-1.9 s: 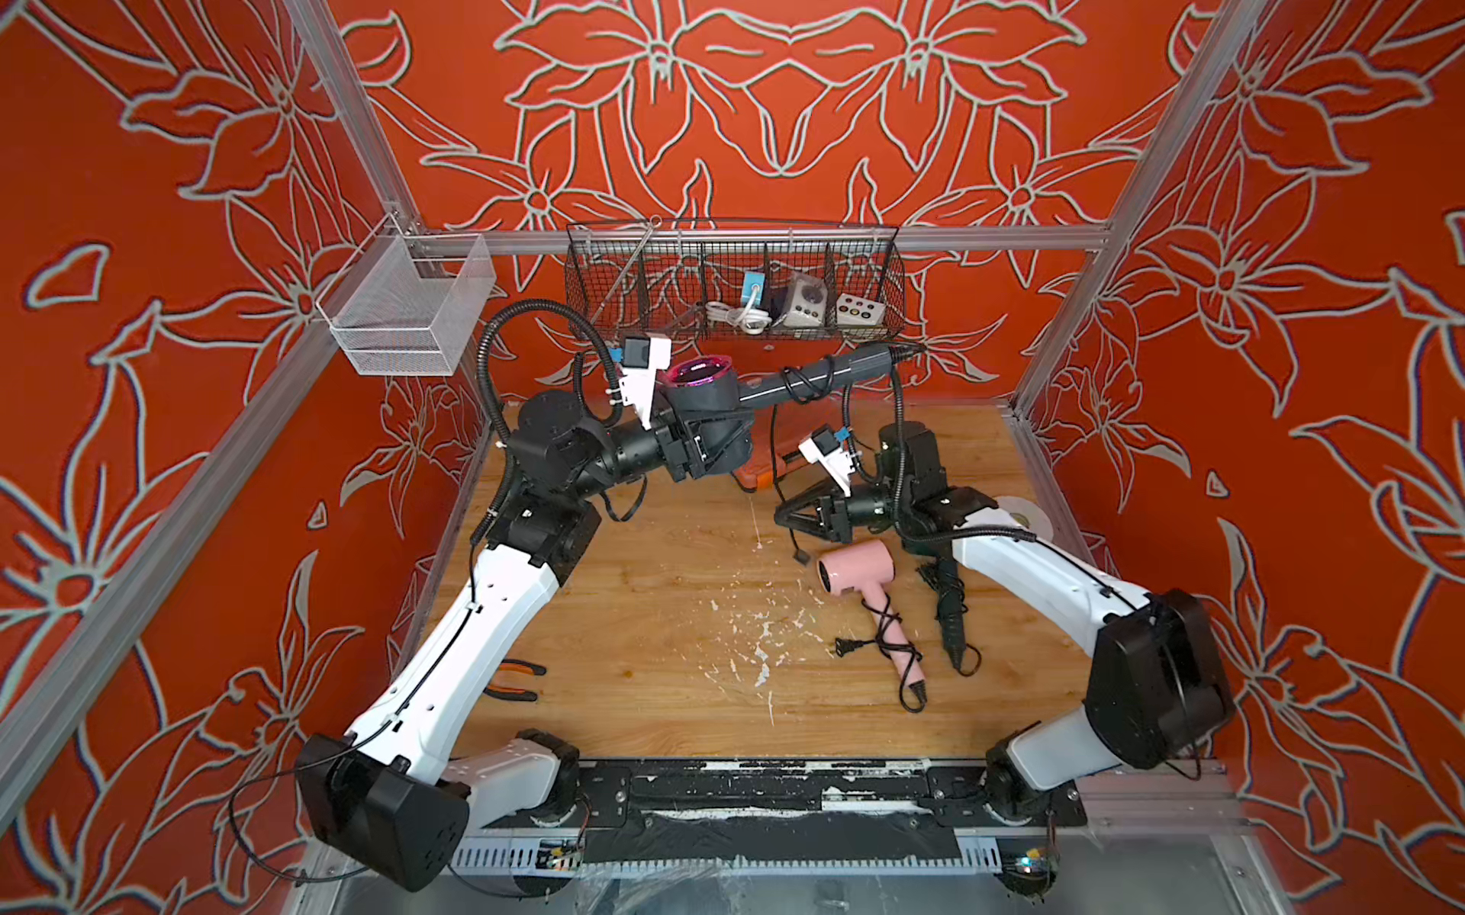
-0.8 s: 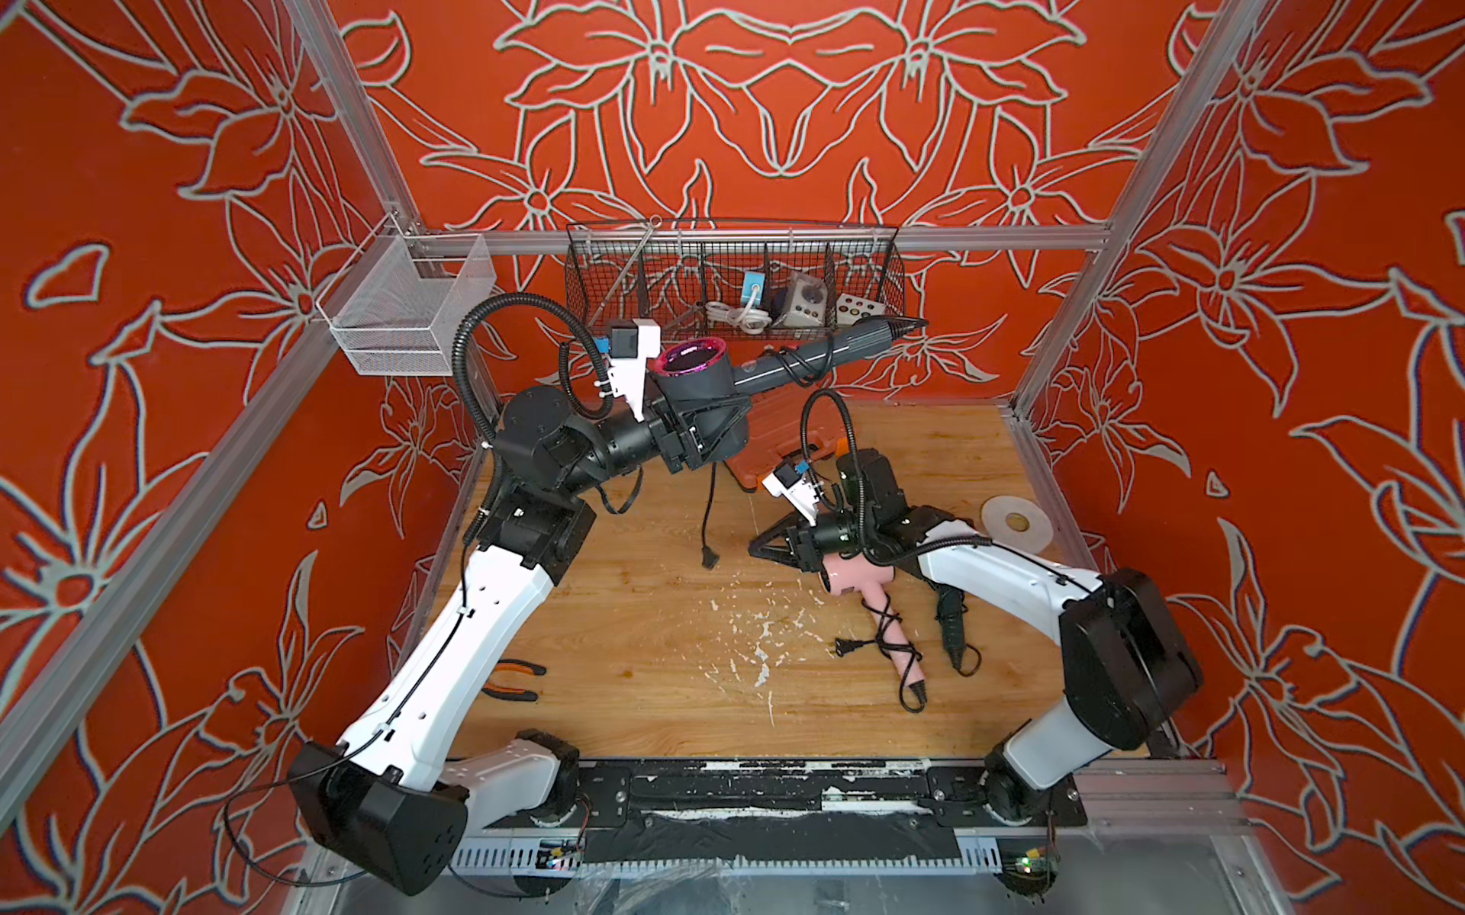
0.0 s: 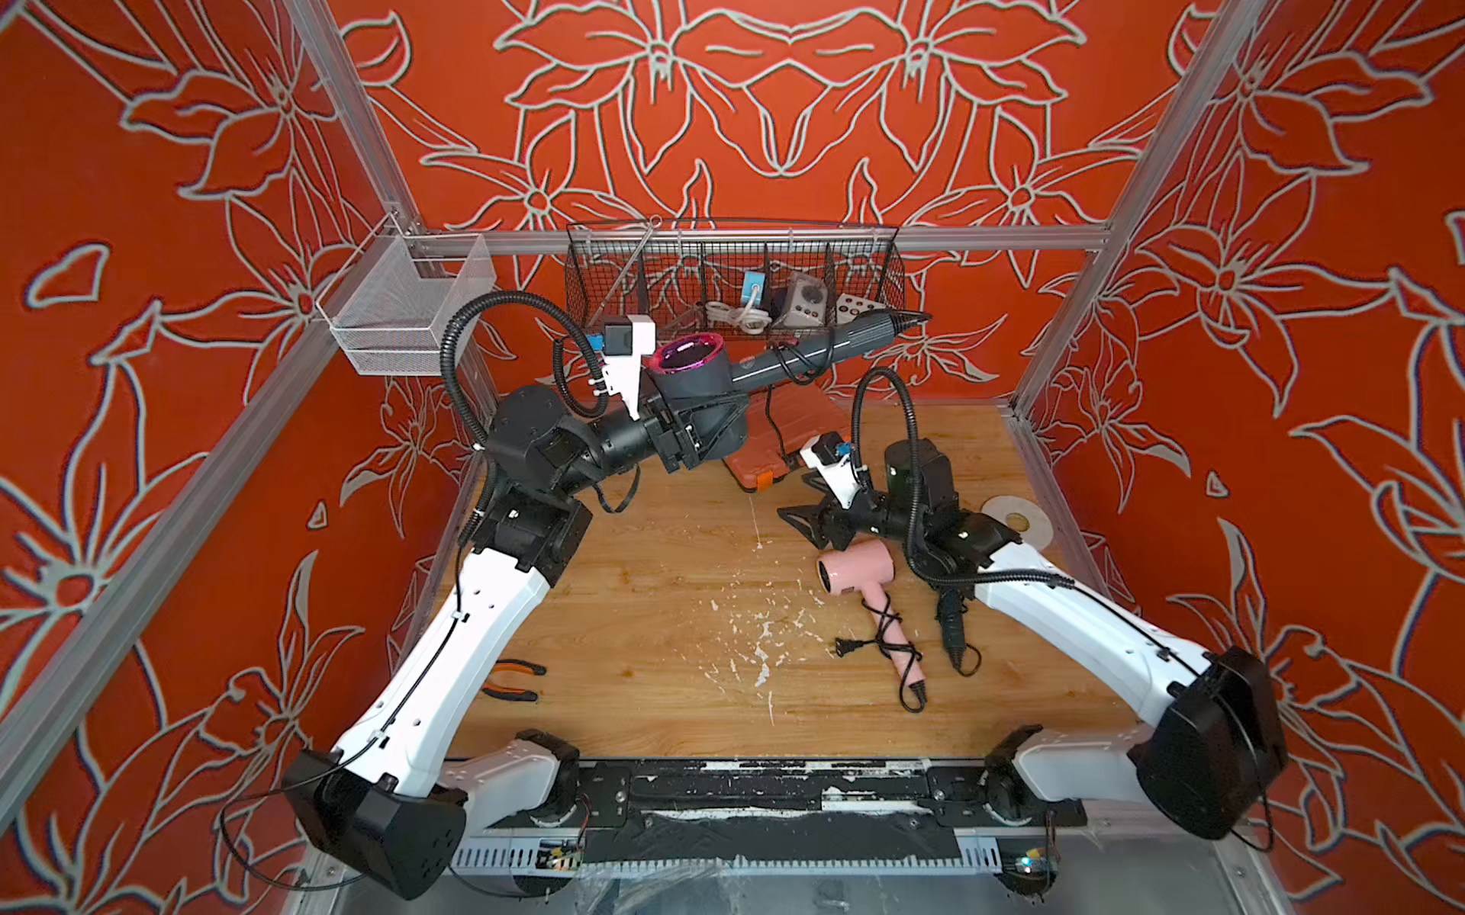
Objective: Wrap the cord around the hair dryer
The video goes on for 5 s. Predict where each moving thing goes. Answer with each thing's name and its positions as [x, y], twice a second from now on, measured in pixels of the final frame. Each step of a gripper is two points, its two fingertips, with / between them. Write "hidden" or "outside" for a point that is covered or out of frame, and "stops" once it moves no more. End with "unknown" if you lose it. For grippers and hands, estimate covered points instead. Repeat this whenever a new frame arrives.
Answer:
dark grey hair dryer with cord: [751, 382] [748, 384] [748, 384] [748, 384] [748, 384] [748, 383] [747, 381] [746, 380] [732, 367] [715, 360] [698, 365]
left gripper: [739, 414]/[714, 382] [742, 416]/[717, 384] [742, 416]/[717, 384] [742, 416]/[717, 384] [742, 416]/[717, 384] [741, 415]/[716, 383] [740, 413]/[715, 381] [739, 412]/[714, 380] [728, 400]/[699, 372] [714, 394]/[683, 368] [698, 398]/[667, 374]
right gripper: [801, 480]/[778, 512] [721, 519]/[712, 542] [732, 501]/[717, 535] [744, 488]/[730, 516] [751, 483]/[742, 501] [744, 494]/[736, 508] [739, 499]/[734, 510] [737, 501]/[732, 510] [745, 522]/[744, 531] [758, 551]/[758, 560] [787, 571]/[787, 581]

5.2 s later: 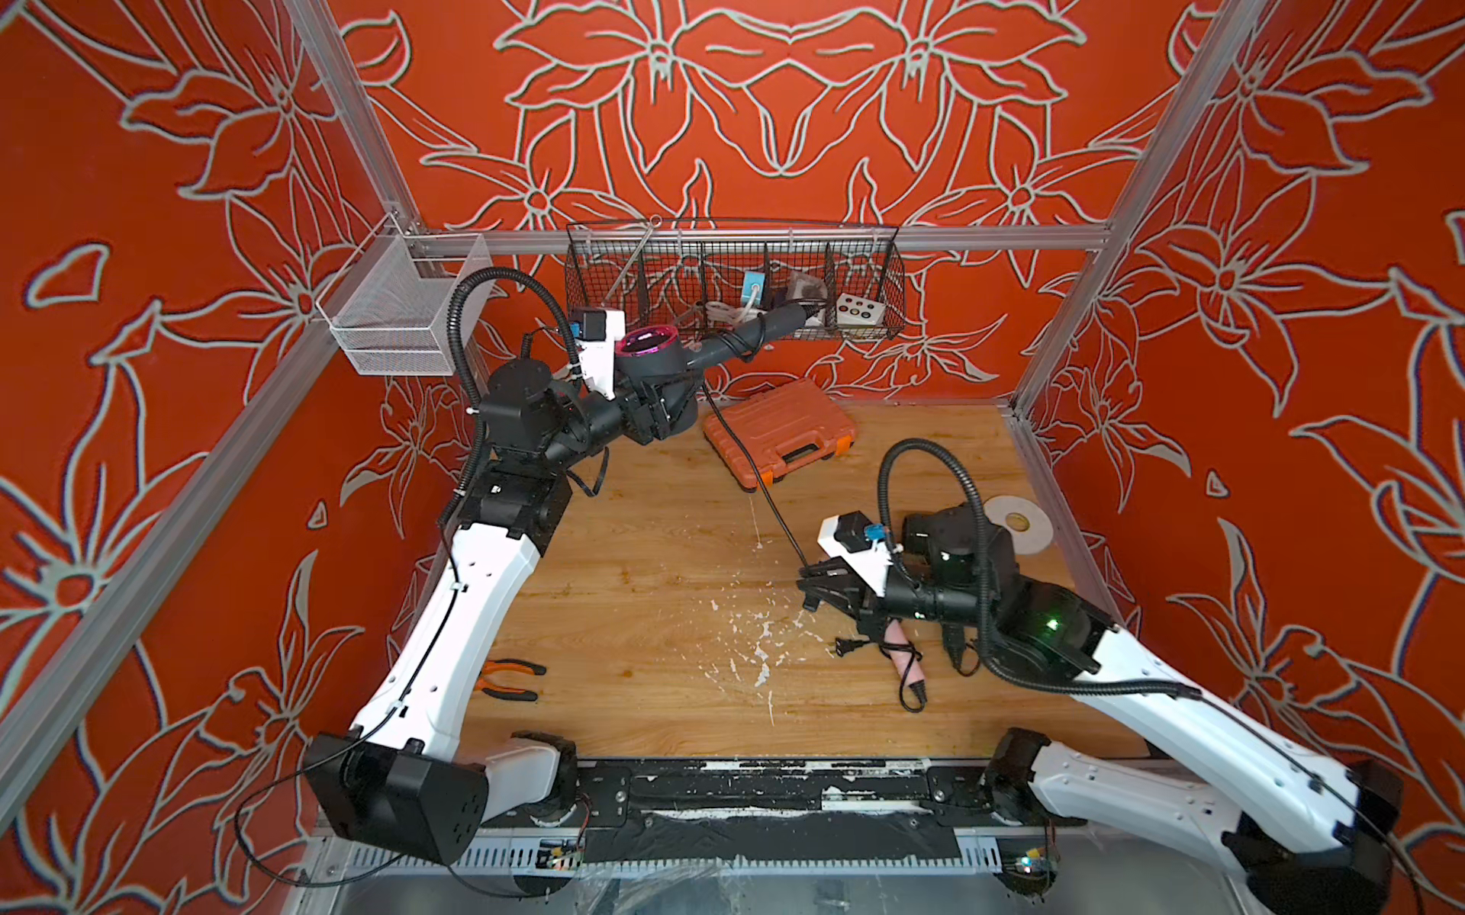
dark grey hair dryer with cord: [691, 368] [712, 433] [732, 499] [747, 549] [757, 561] [769, 539] [776, 499] [770, 448] [751, 439] [738, 458] [731, 498]
left gripper: [691, 400]/[662, 377] [705, 460]/[686, 435] [720, 520]/[711, 492] [727, 568]/[725, 537] [729, 581]/[727, 549] [739, 554]/[736, 526] [748, 511]/[740, 486] [747, 468]/[730, 443] [737, 461]/[714, 437] [723, 477]/[705, 453] [721, 515]/[716, 487]
right gripper: [801, 574]/[801, 586] [821, 530]/[821, 542] [840, 486]/[840, 498] [859, 448]/[859, 459] [867, 431]/[867, 442] [852, 441]/[855, 451] [846, 457]/[847, 466] [826, 495]/[826, 504] [785, 549]/[785, 558] [792, 562]/[792, 571] [801, 546]/[802, 556]

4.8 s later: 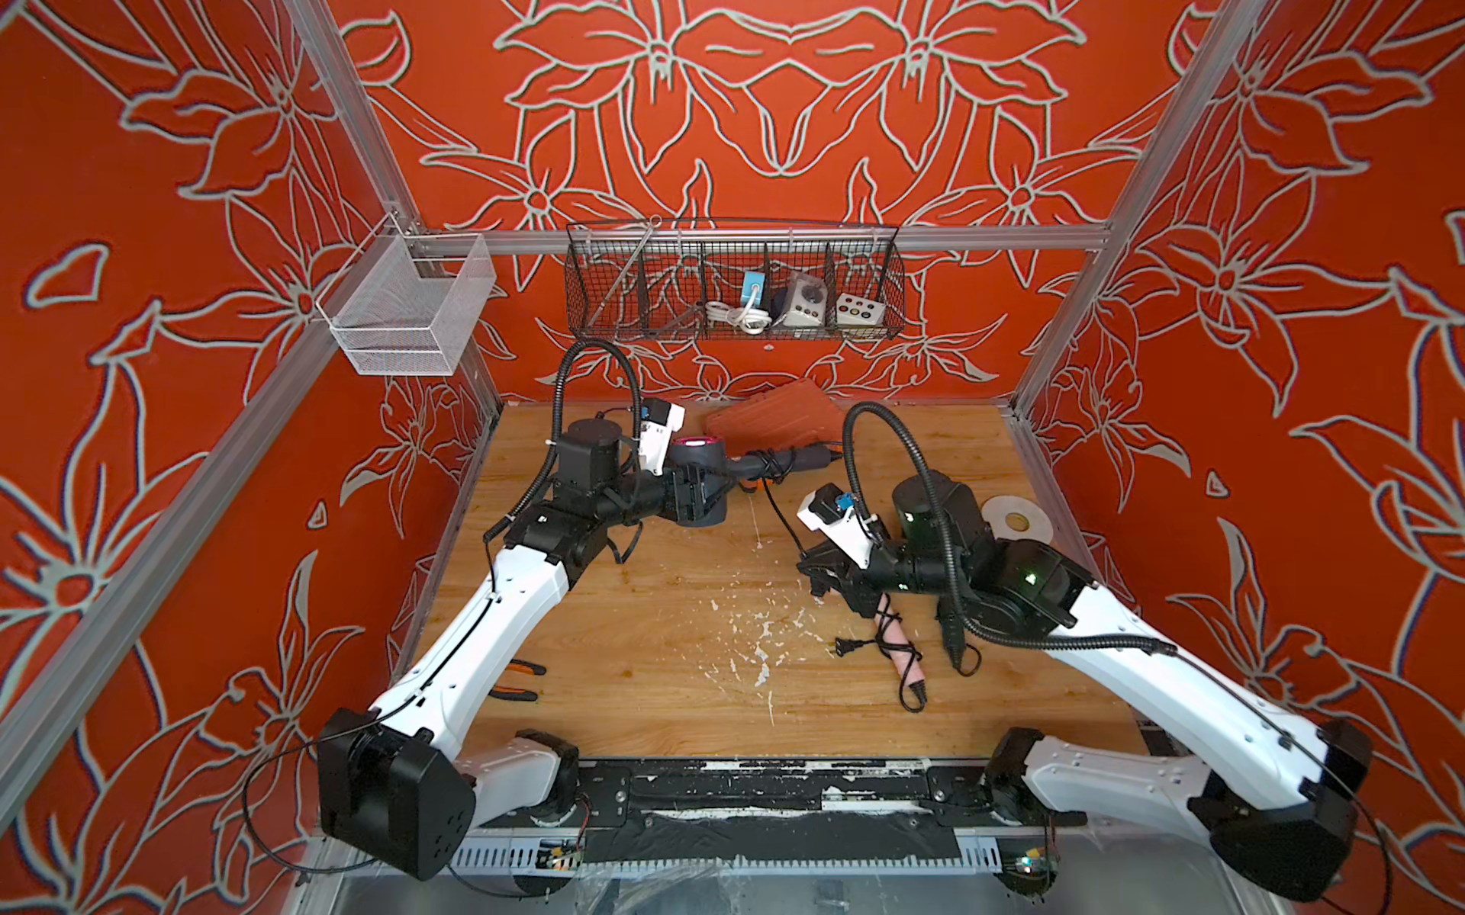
dark grey hair dryer with cord: [732, 476] [733, 524] [747, 548] [753, 563] [743, 571] [724, 588] [713, 596] stops
left gripper: [719, 492]/[707, 467] [724, 542]/[727, 512] [725, 565]/[736, 535] [726, 579]/[739, 549] [717, 582]/[727, 552] [698, 597]/[708, 568] [688, 605]/[697, 576] stops
right gripper: [801, 560]/[801, 570] [801, 531]/[803, 542] [798, 531]/[802, 540] [799, 533]/[803, 542] [790, 550]/[797, 558] [777, 570]/[784, 577] [766, 580]/[773, 587] [765, 597]/[773, 603] [781, 594]/[790, 599] [785, 596]/[798, 608] [770, 601]/[779, 620]

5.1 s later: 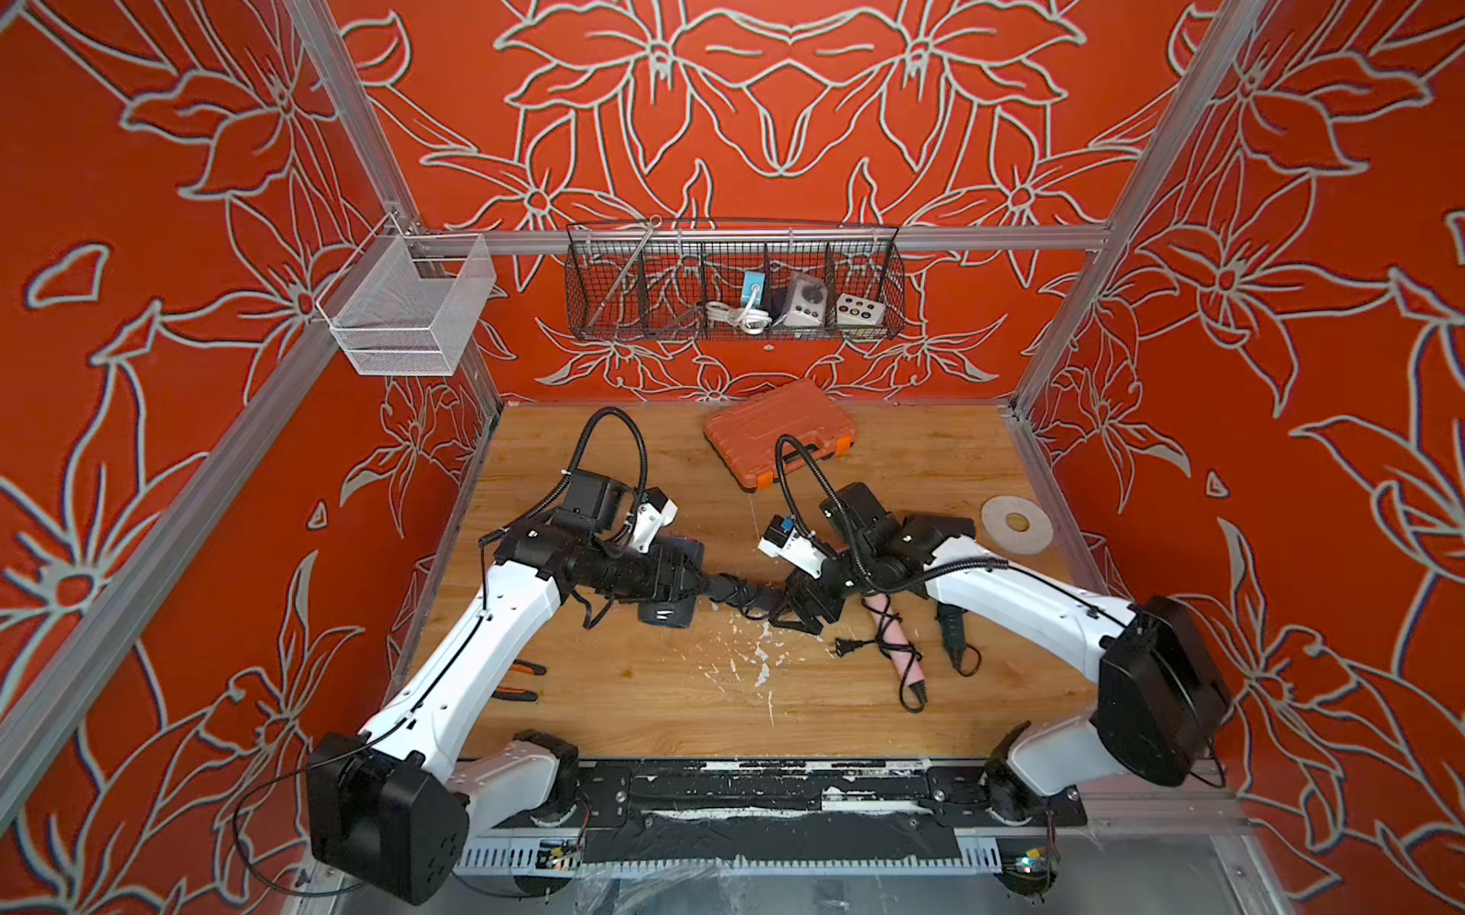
left gripper: [684, 597]/[691, 567] [682, 598]/[688, 568] [682, 597]/[687, 565] [682, 597]/[687, 565] [684, 599]/[694, 570] [691, 574]/[696, 540] [694, 570]/[698, 538] [689, 563]/[698, 535] [684, 560]/[696, 533] [662, 563]/[668, 528] [639, 572]/[636, 531]
right gripper: [767, 602]/[774, 622] [752, 602]/[762, 626] [739, 599]/[753, 624] [739, 599]/[746, 624] [746, 615]/[753, 643] [746, 636]/[744, 659] [746, 634]/[742, 645] [753, 624]/[746, 643] [787, 606]/[792, 634] [833, 556]/[849, 581] [904, 526]/[907, 547]

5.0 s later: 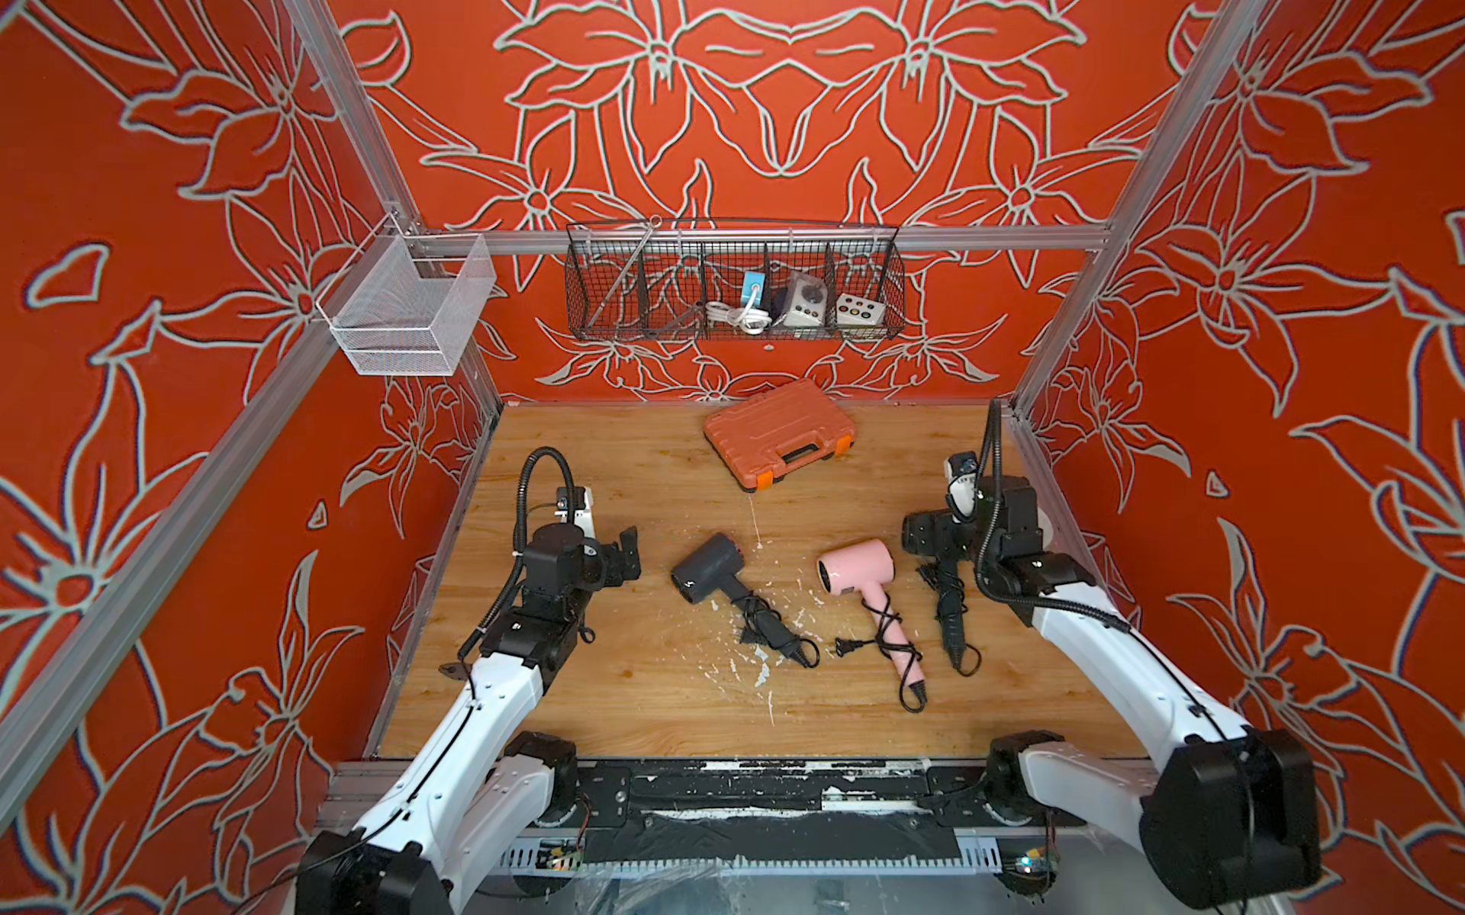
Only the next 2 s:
right gripper: [904, 526]/[907, 547] [907, 528]/[909, 549] [913, 538]/[918, 565] [920, 549]/[923, 574] [920, 551]/[923, 576]

